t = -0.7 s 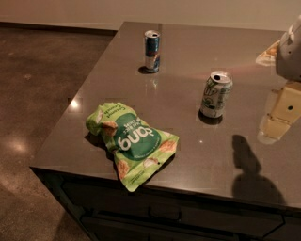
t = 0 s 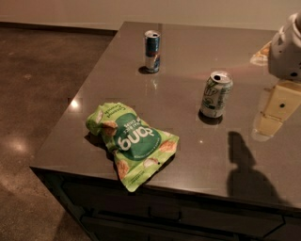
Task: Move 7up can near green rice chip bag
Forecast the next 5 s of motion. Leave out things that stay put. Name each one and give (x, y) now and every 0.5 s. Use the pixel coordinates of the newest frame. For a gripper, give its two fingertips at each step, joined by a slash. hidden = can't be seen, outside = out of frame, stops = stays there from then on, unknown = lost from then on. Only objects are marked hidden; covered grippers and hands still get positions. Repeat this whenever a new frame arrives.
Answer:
7up can: (216, 95) (216, 95) (216, 95) (216, 95) (216, 95) (216, 95) (211, 94) (201, 94) (186, 95) (173, 99) (164, 102)
robot gripper: (258, 138)/(252, 61) (242, 124)/(244, 56) (226, 109)/(236, 52) (220, 107)/(231, 54) (216, 108)/(228, 58) (212, 102)/(217, 70) (207, 98)/(209, 74) (197, 95)/(199, 73) (182, 96)/(182, 74) (169, 100)/(168, 77) (161, 104)/(159, 80)

